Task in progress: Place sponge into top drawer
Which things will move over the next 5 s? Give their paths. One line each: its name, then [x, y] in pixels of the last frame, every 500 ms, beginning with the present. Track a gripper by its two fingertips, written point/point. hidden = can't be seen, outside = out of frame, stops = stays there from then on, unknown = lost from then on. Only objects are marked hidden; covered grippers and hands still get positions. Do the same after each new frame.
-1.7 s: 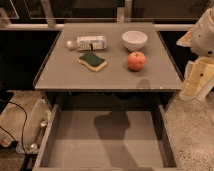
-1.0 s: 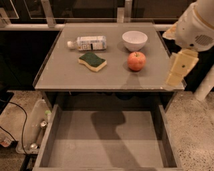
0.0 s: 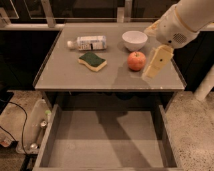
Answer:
robot gripper with yellow fingers: [145, 78]/[144, 32] [130, 80]/[130, 36] [124, 80]/[125, 38] [120, 79]/[123, 38] [113, 75]/[121, 42] [107, 73]/[118, 47] [96, 70]/[109, 46] [85, 68]/[98, 43] [85, 69]/[98, 45] [87, 69]/[99, 47] [87, 68]/[99, 48]

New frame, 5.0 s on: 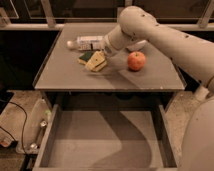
green and yellow sponge: [92, 62] [92, 60] [92, 59] [93, 59] [96, 60] [103, 62] [116, 73] [127, 89] [130, 97] [126, 111] [123, 123]
robot gripper with yellow fingers: [87, 68]/[99, 48] [89, 65]/[97, 50] [89, 63]/[96, 51] [90, 63]/[97, 51] [93, 64]/[100, 52] [101, 68]/[108, 54] [114, 80]/[120, 64] [126, 97]/[132, 81] [129, 106]/[135, 90] [126, 120]/[131, 102] [122, 132]/[128, 115]

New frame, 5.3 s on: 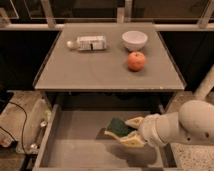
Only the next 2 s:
robot gripper with yellow fingers: [120, 140]/[125, 123] [119, 136]/[125, 120] [120, 134]/[127, 121] [120, 135]/[127, 121] [119, 137]/[126, 123]

